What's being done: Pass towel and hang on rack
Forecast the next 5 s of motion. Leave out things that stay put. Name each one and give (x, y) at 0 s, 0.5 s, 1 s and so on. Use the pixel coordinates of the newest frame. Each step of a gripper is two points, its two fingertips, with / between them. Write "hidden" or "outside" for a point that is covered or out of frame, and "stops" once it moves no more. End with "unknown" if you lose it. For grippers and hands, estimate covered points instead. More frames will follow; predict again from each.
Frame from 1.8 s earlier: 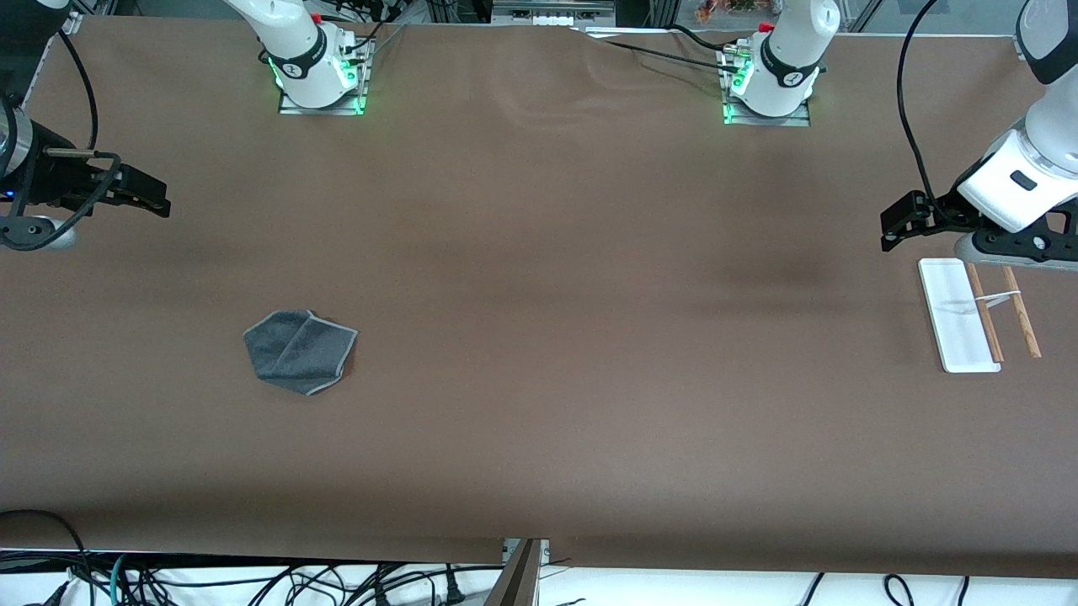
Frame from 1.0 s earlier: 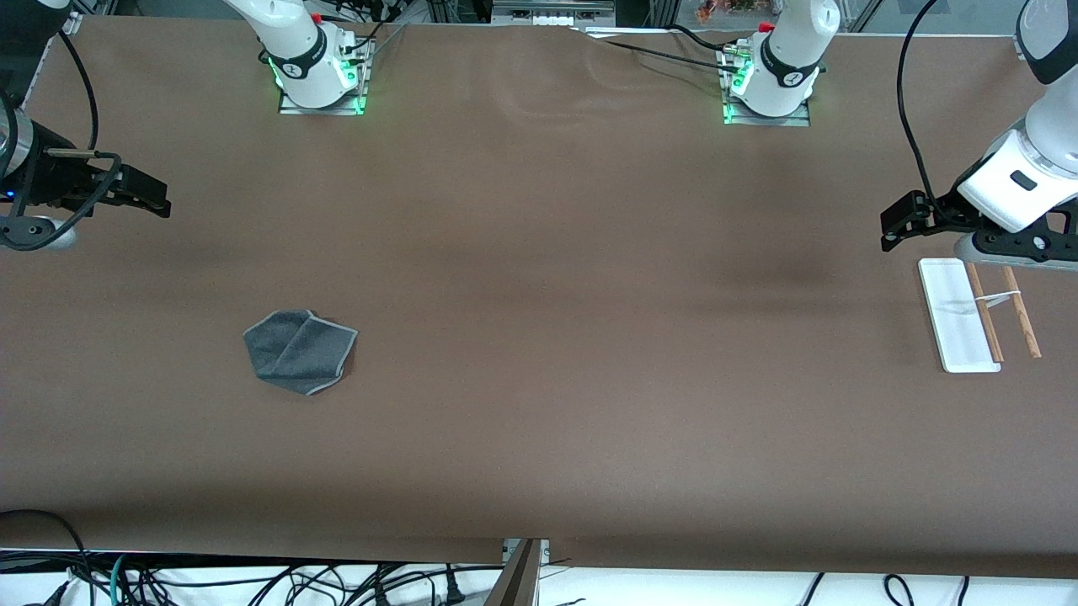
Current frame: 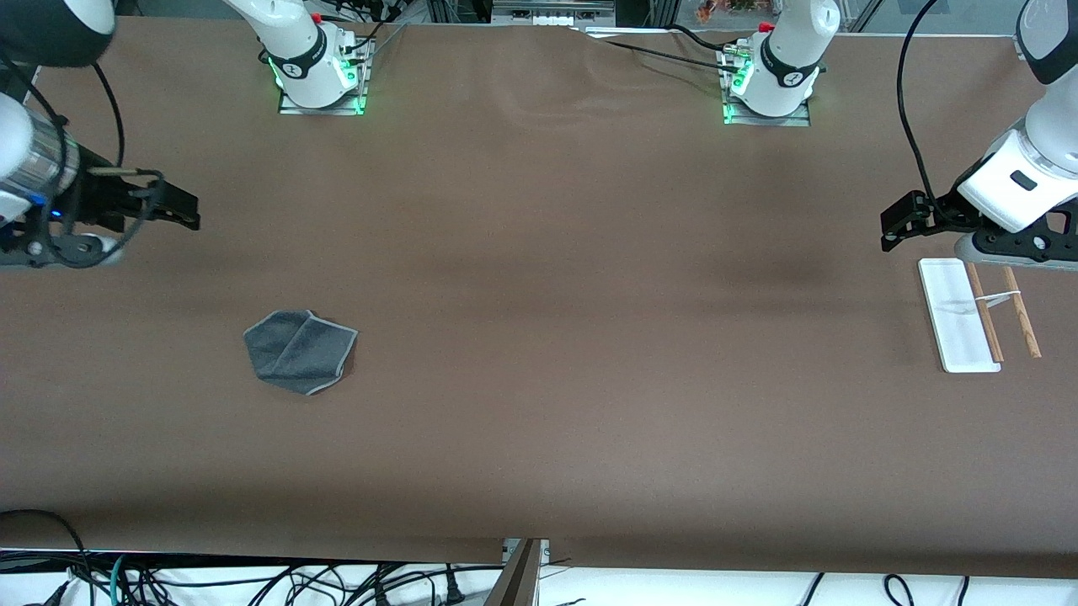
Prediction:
grey towel with pink underside: (300, 350) (300, 350) (300, 350) (300, 350) (300, 350) (300, 350) (300, 351) (303, 351) (304, 352) (321, 357) (394, 350)
robot's right gripper: (126, 225)/(194, 224) (228, 272)/(288, 265) (290, 309)/(344, 305) (310, 325)/(360, 322) (324, 321)/(368, 318) (325, 327)/(369, 325) (330, 328)/(369, 326) (345, 329)/(363, 328) (348, 330)/(351, 330) (332, 333)/(334, 333) (365, 314)/(366, 314)

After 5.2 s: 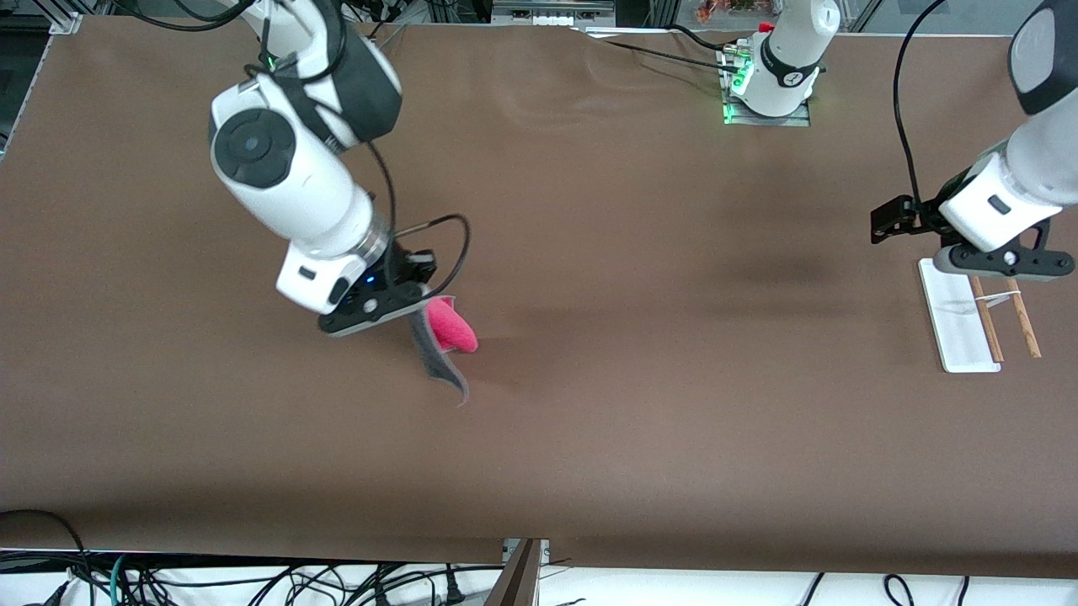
grey towel with pink underside: (445, 342) (515, 325) (577, 303) (602, 289) (616, 278) (612, 280) (607, 282) (608, 281) (625, 327) (721, 337) (845, 330)
robot's left gripper: (877, 237)/(940, 243) (834, 237)/(887, 246) (757, 244)/(792, 276) (692, 268)/(712, 316) (656, 274)/(669, 325) (641, 279)/(646, 321) (628, 288)/(631, 310) (628, 298)/(628, 299) (631, 300)/(631, 301) (708, 305)/(708, 306) (902, 314)/(903, 315)
robot's right gripper: (408, 300)/(409, 300) (504, 275)/(506, 274) (578, 257)/(579, 256) (609, 239)/(610, 238) (620, 229)/(622, 228) (620, 229)/(621, 228) (621, 230)/(622, 229) (620, 232)/(622, 230) (599, 246)/(635, 217) (517, 287)/(571, 255) (353, 328)/(413, 314)

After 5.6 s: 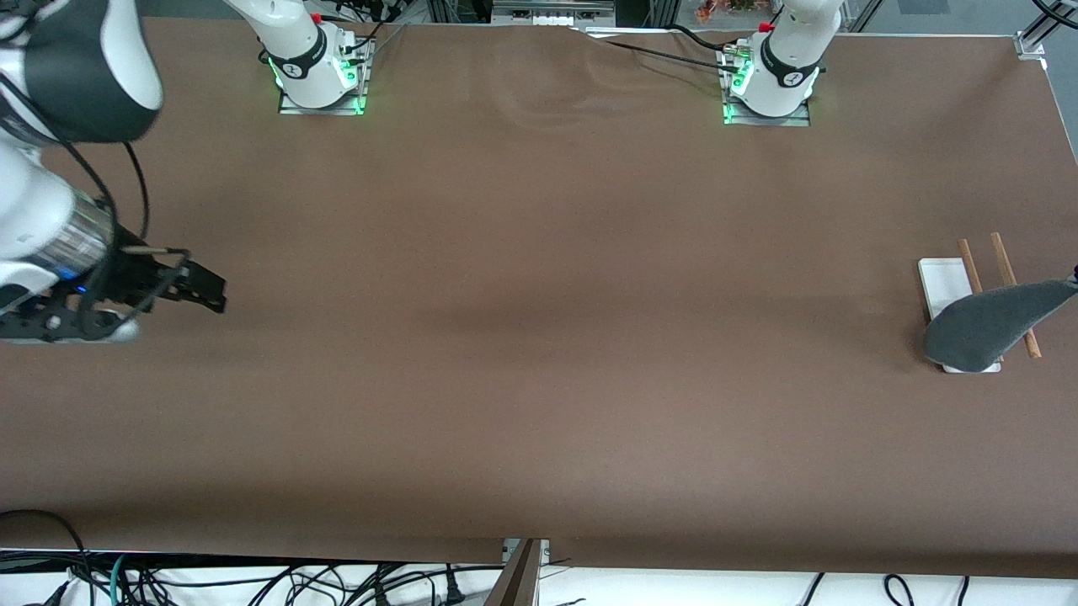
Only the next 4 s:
robot's left gripper: (1046, 293)/(1047, 294) (1076, 276)/(1076, 276) (1076, 293)/(1076, 294) (1076, 302)/outside (1067, 291)/outside outside outside (1035, 252)/outside (893, 231)/(960, 237)
robot's right gripper: (156, 307)/(222, 308) (76, 245)/(148, 248) (85, 221)/(156, 223) (77, 222)/(148, 221) stops

